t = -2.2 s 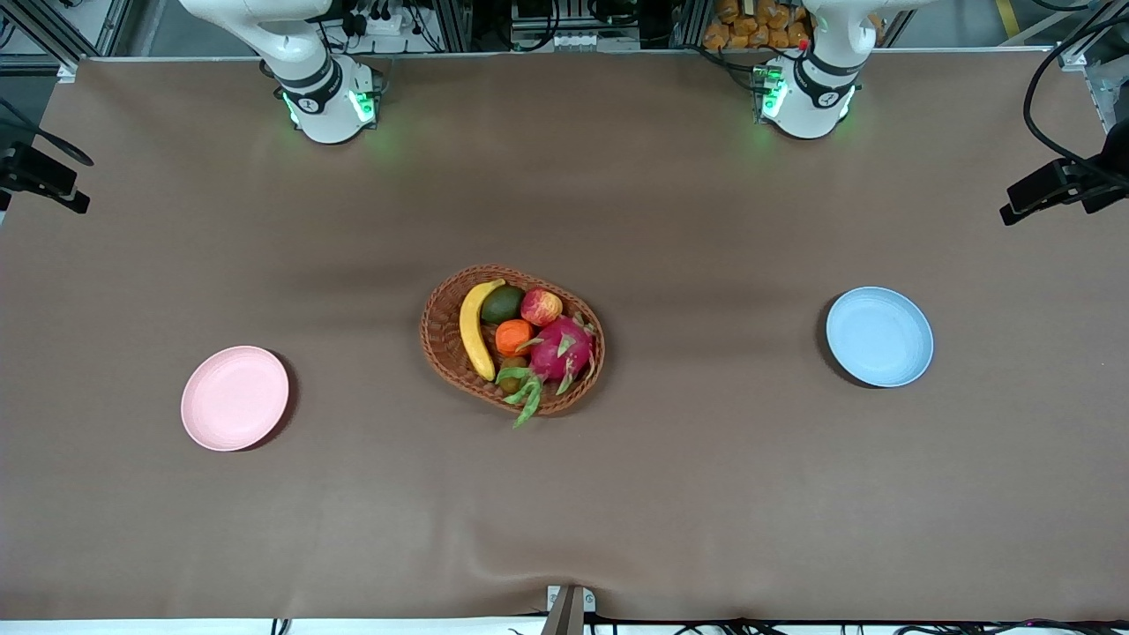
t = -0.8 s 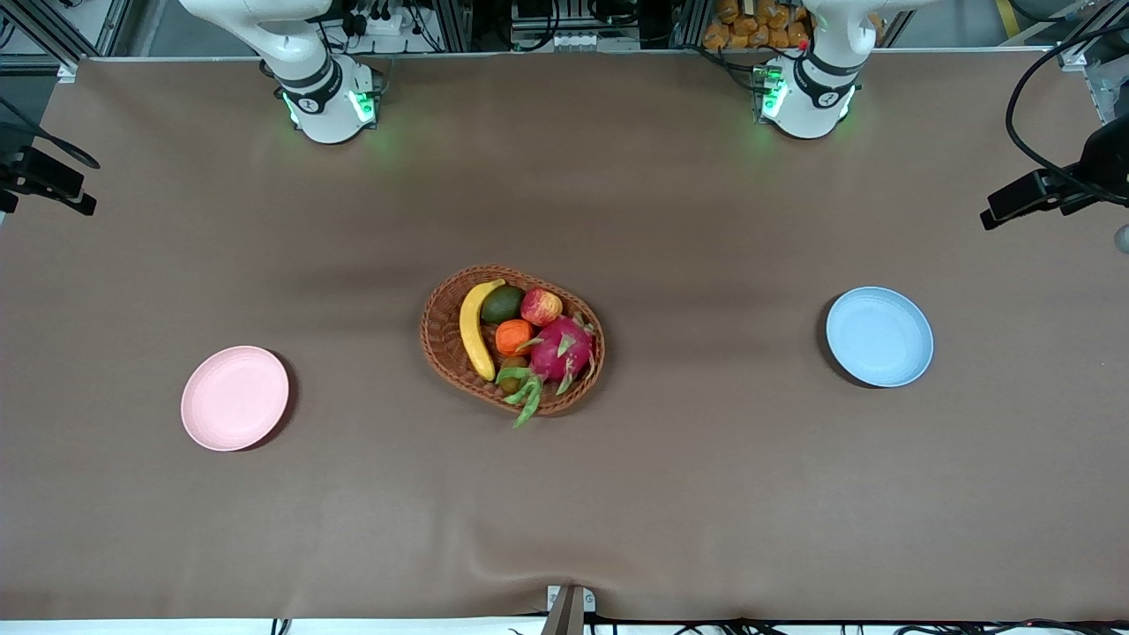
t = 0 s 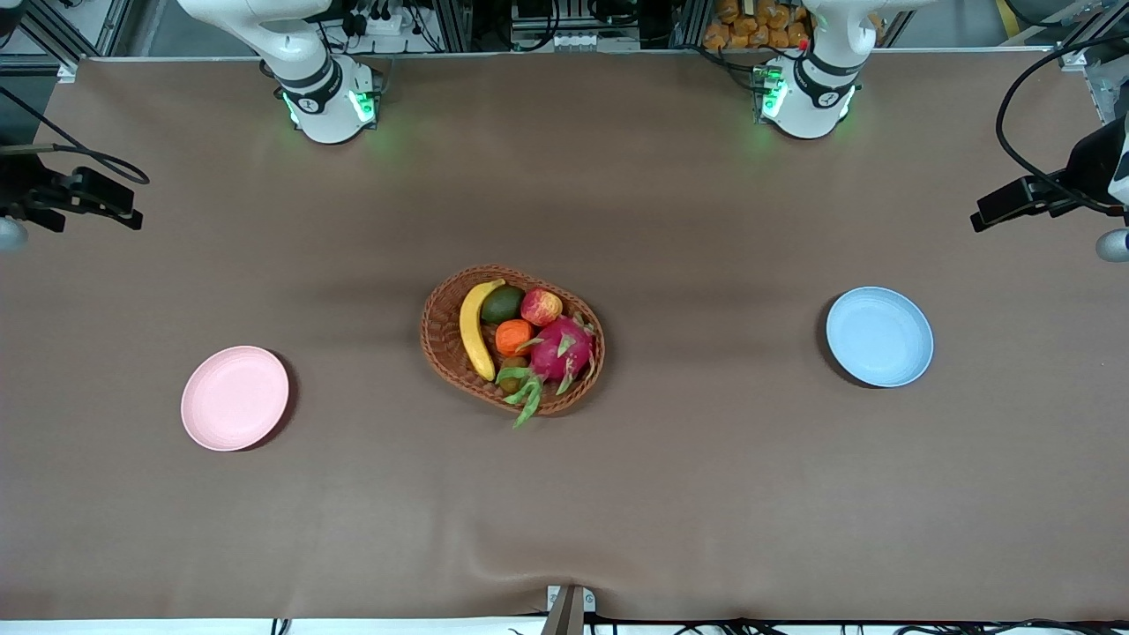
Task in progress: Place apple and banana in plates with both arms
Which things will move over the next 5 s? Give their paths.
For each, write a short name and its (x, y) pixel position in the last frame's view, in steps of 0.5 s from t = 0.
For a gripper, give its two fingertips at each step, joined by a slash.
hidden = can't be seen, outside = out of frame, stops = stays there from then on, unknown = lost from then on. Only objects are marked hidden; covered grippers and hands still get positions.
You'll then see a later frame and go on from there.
robot's left gripper: (976, 225)/(1045, 210) (975, 225)/(1043, 211) (967, 225)/(1037, 211) (910, 229)/(977, 212) (807, 251)/(869, 229) (725, 277)/(784, 253) (695, 289)/(752, 268) (683, 292)/(739, 272) (623, 293)/(671, 265) (559, 315)/(596, 281) (536, 323)/(566, 287)
robot's right gripper: (67, 225)/(139, 223) (85, 235)/(154, 232) (81, 235)/(150, 232) (80, 235)/(148, 233) (85, 235)/(152, 233) (86, 236)/(152, 234) (34, 221)/(104, 218) (19, 205)/(90, 201) (34, 198)/(104, 195) (43, 200)/(111, 198) (50, 202)/(117, 200)

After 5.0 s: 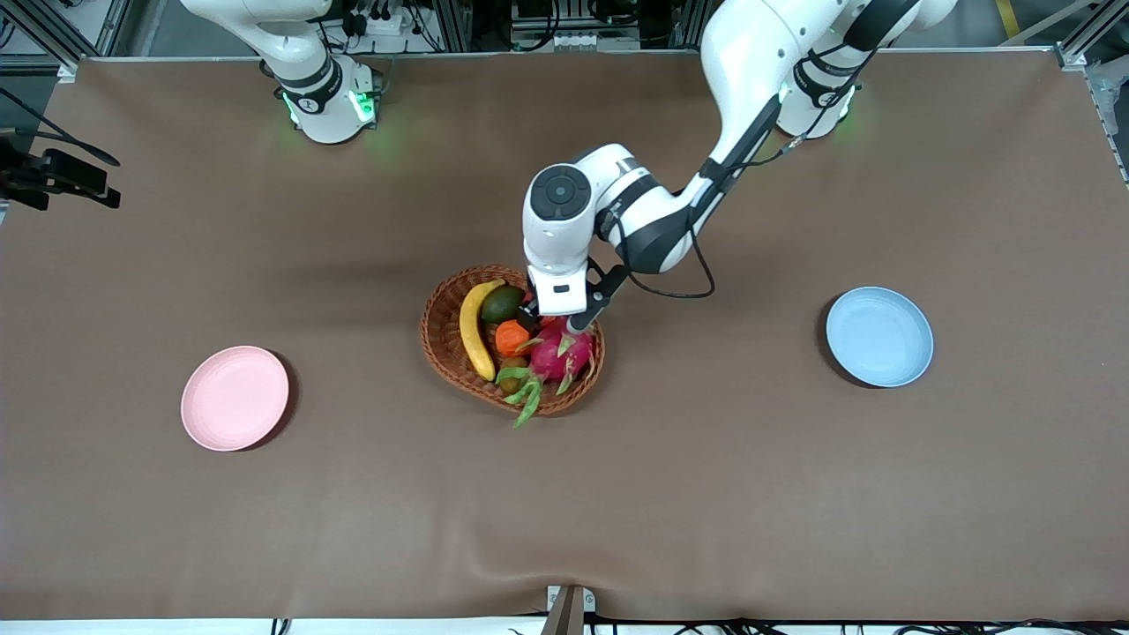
red apple: (542, 307) (542, 307) (542, 307) (542, 307) (542, 308) (544, 309) (609, 310) (790, 303) (874, 302) (904, 304) (931, 307)
robot's left gripper: (536, 323)/(567, 287) (535, 323)/(563, 287) (532, 321)/(560, 286) (533, 322)/(554, 295) (532, 321)/(551, 296) (526, 320)/(545, 294) (579, 326)/(601, 297) (774, 316)/(811, 294) (935, 317)/(971, 300) (937, 316)/(969, 302) (926, 320)/(957, 307)
robot's right gripper: (49, 202)/(116, 200) (36, 212)/(106, 209) (26, 228)/(98, 226) (27, 220)/(99, 218) (24, 215)/(96, 212) (34, 216)/(105, 213) (117, 235)/(176, 228) (256, 291)/(303, 280) (355, 331)/(402, 322) (396, 328)/(441, 327) (422, 335)/(458, 337)

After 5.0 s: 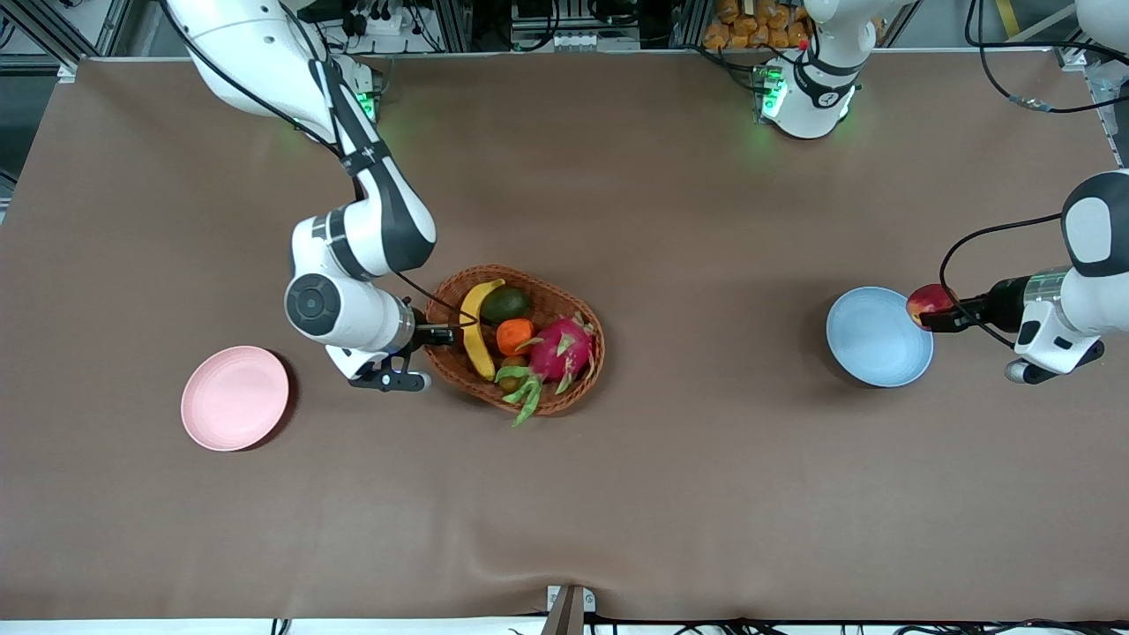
red apple: (931, 307) (929, 311) (927, 313) (925, 315) (925, 318) (926, 320) (920, 325) (912, 330) (895, 335) (889, 337) (873, 350)
yellow banana: (475, 328) (475, 328) (475, 328) (475, 328) (473, 330) (471, 333) (462, 332) (449, 330) (413, 337) (357, 346) (281, 352)
robot's left gripper: (926, 320)/(957, 307) (926, 325)/(956, 312) (922, 328)/(951, 315) (922, 328)/(951, 315) (920, 331)/(950, 318) (920, 333)/(950, 320) (921, 335)/(949, 322) (908, 342)/(935, 329) (891, 348)/(918, 335) (884, 349)/(910, 337) (882, 354)/(917, 338)
robot's right gripper: (421, 334)/(457, 336) (441, 331)/(472, 334) (444, 322)/(475, 327) (451, 314)/(482, 320) (456, 317)/(486, 323) (458, 318)/(482, 323) (458, 319)/(477, 323) (440, 314)/(459, 319) (405, 320)/(425, 324) (348, 329)/(368, 333) (275, 338)/(295, 340)

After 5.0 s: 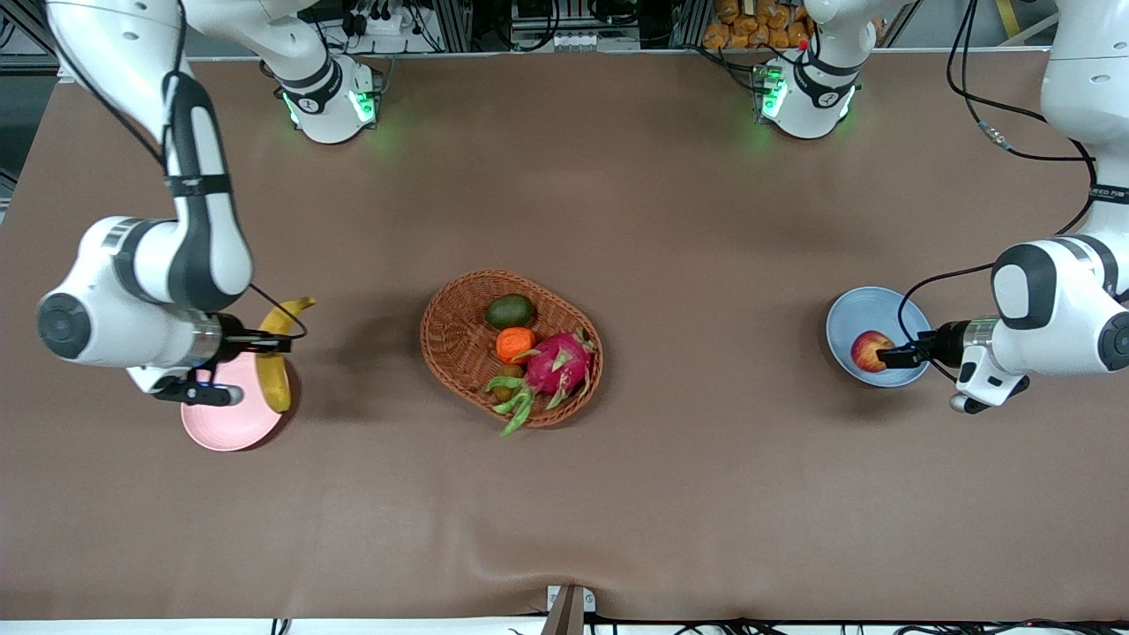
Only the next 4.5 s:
yellow banana: (275, 353) (228, 362) (223, 381) (229, 390) stops
robot's left gripper: (882, 355)/(919, 338) (917, 362)/(958, 343) (980, 318)/(1033, 298) (1035, 274)/(1100, 254) (1039, 241)/(1107, 221) (1033, 238)/(1103, 220) (1036, 222)/(1107, 202) (1037, 210)/(1107, 190) (1009, 193)/(1081, 177) (993, 189)/(1067, 176)
robot's right gripper: (270, 339)/(290, 341) (222, 351)/(241, 350) (216, 373)/(236, 370) (220, 381)/(239, 379) (205, 386)/(249, 380) (187, 393)/(233, 384) (158, 368)/(206, 356) (91, 318)/(147, 303) (40, 255)/(107, 248) outside/(63, 214)

